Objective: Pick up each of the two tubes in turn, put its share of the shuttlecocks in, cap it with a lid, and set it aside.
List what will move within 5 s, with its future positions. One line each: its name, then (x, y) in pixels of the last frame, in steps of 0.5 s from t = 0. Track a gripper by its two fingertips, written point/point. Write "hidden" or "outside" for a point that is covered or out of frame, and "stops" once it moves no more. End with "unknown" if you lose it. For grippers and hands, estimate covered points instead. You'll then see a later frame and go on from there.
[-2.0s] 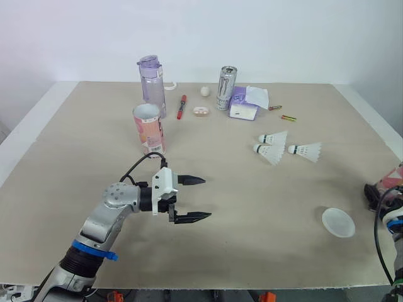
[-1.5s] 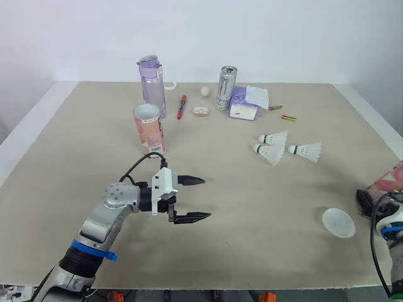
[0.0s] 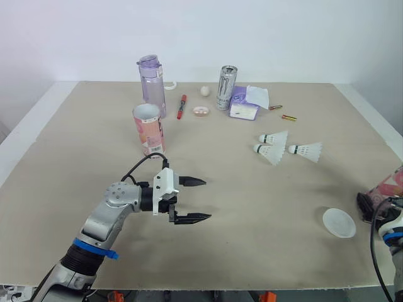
pink patterned shuttlecock tube: (390, 191) (389, 195) (388, 196) (389, 199) (392, 203) stops
pink shuttlecock tube with barcode: (150, 131) (150, 131) (150, 131) (151, 129) (155, 128) (155, 128) (155, 128) (155, 127) (155, 126) (158, 127) (169, 140)
white shuttlecock: (306, 151) (306, 151) (309, 151) (309, 152) (314, 154) stops
round white plastic lid: (339, 223) (339, 223) (341, 224) (339, 223) hidden (344, 229) stops
left gripper: (207, 183)/(212, 216) (207, 182)/(212, 215) (210, 180)/(214, 211) (190, 166)/(201, 191) (156, 150)/(176, 167) (137, 144)/(159, 155) (138, 141)/(159, 152) (143, 138)/(164, 150) (149, 135)/(170, 148) (153, 135)/(174, 148) (164, 147)/(180, 162)
right gripper: (359, 193)/(386, 188) (363, 200)/(395, 196) (360, 226)/(395, 228) (291, 205)/(311, 186) (229, 181)/(237, 155) (218, 176)/(226, 151) (217, 174)/(226, 149) (219, 175)/(229, 150) (220, 175)/(231, 150) (222, 175)/(234, 150) (225, 180)/(237, 154)

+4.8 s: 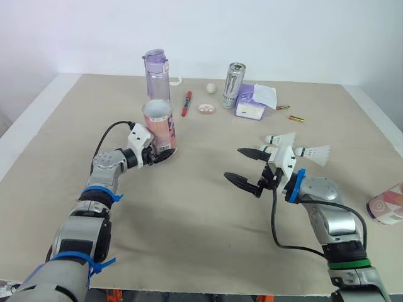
pink shuttlecock tube with barcode: (161, 128) (181, 157) (197, 176) (202, 182) (205, 182) (207, 181) (208, 181) (209, 181) (210, 179) (211, 177) (213, 174)
white shuttlecock: (276, 154) (274, 153) (274, 153) (274, 153) (275, 153) (277, 154) (278, 154) (278, 154) (271, 154) (259, 153) (247, 152)
left gripper: (155, 135)/(176, 149) (177, 164)/(187, 182) (190, 182)/(191, 201) (191, 185)/(187, 203) (193, 185)/(188, 202) (195, 184)/(191, 202) (196, 184)/(192, 201) (197, 184)/(192, 201) (198, 183)/(194, 201) (198, 182)/(196, 200) (199, 181)/(198, 199)
right gripper: (224, 174)/(237, 149) (227, 190)/(238, 162) (228, 205)/(234, 174) (231, 213)/(235, 181) (248, 193)/(259, 169) (267, 165)/(288, 153) (268, 158)/(289, 149) (264, 156)/(284, 149) (257, 157)/(273, 150) (248, 161)/(259, 154) (239, 164)/(244, 157)

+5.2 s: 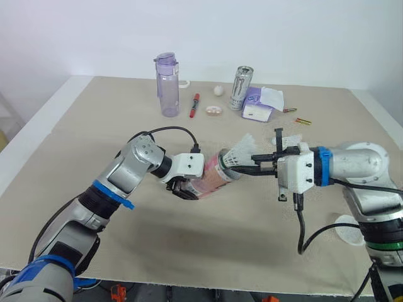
white shuttlecock: (238, 154) (230, 164) (225, 168) (224, 169) (224, 170) (224, 170) (224, 170) (223, 167) hidden hidden hidden
white shuttlecock: hidden hidden (317, 155) (316, 154) (315, 154) (314, 154) (319, 151) (281, 135) (248, 148) (229, 162) (227, 164)
right gripper: (229, 168)/(236, 159) (246, 164)/(251, 141) (274, 146)/(288, 117) (285, 151)/(301, 132) (295, 156)/(314, 148) (303, 156)/(313, 152) (309, 153)/(316, 151) (274, 146)/(279, 141) (248, 162)/(249, 151) (245, 166)/(248, 152) (269, 145)/(287, 133)

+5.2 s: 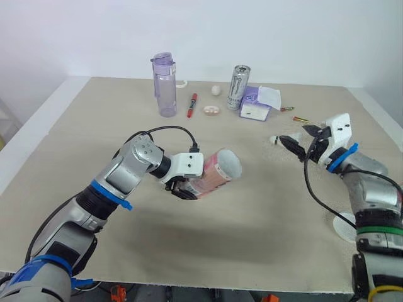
white shuttlecock: (286, 141) (285, 141) (284, 140) (278, 139) (269, 136) (259, 134) (250, 142) (240, 153) (230, 164) hidden (229, 165)
right gripper: (279, 137)/(302, 126) (280, 142)/(302, 135) (274, 143)/(288, 139) (268, 144)/(278, 140) (263, 146)/(270, 140) (257, 147)/(263, 140) (248, 151)/(251, 145) (237, 156)/(239, 151) (226, 160)/(226, 157) (215, 169)/(214, 166) (217, 163)/(216, 160)

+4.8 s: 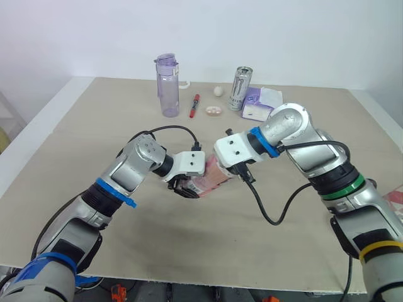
pink shuttlecock tube with barcode: (213, 174) (217, 174) (225, 181) (225, 186) (225, 186) (225, 186) (225, 186) (225, 186) (225, 185) (227, 183) (227, 182)
white shuttlecock: hidden (229, 165) (229, 167) (228, 175) (228, 175) (228, 175) (228, 175) (228, 175) (228, 173) (230, 170) hidden
round white plastic lid: hidden (355, 231) (353, 230) (354, 231) (354, 231) (354, 230) (353, 229) (345, 226) (315, 212) (251, 174) (234, 167)
left gripper: (200, 179)/(200, 197) (206, 182)/(207, 201) (222, 188)/(227, 209) (224, 191)/(229, 213) (224, 191)/(230, 213) (224, 191)/(230, 213) (224, 191)/(229, 212) stops
right gripper: (208, 174)/(207, 171) (235, 155)/(234, 151) (275, 172)/(275, 168) (306, 199)/(309, 187) (333, 213)/(338, 187) (342, 223)/(342, 196) (342, 229)/(338, 201) (336, 217)/(335, 209) (309, 200)/(309, 196) (244, 159)/(243, 155) (225, 153)/(224, 149)

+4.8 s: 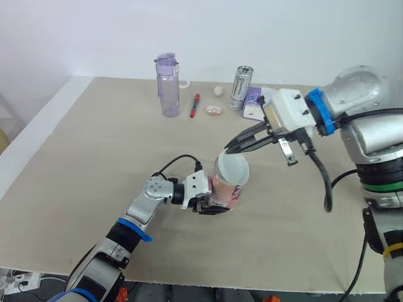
round white plastic lid: (234, 167) (234, 167) (234, 169) (233, 168) (232, 167) (230, 168) (230, 167) (229, 166) (230, 167) (230, 168) (225, 167)
left gripper: (225, 187)/(230, 209) (224, 188)/(229, 209) (224, 189)/(230, 211) (223, 189)/(229, 210) (222, 189)/(228, 210) (221, 188)/(226, 210) (218, 186)/(224, 210) (216, 183)/(222, 211) (207, 183)/(212, 212) (193, 184)/(197, 215) (191, 186)/(196, 217)
right gripper: (225, 153)/(224, 148) (225, 154)/(224, 150) (225, 159)/(223, 154) (228, 150)/(222, 132) (228, 152)/(222, 132) (226, 172)/(224, 166) (236, 183)/(237, 169) (247, 195)/(250, 172) (239, 204)/(244, 177) (218, 212)/(225, 185) (202, 209)/(214, 187)

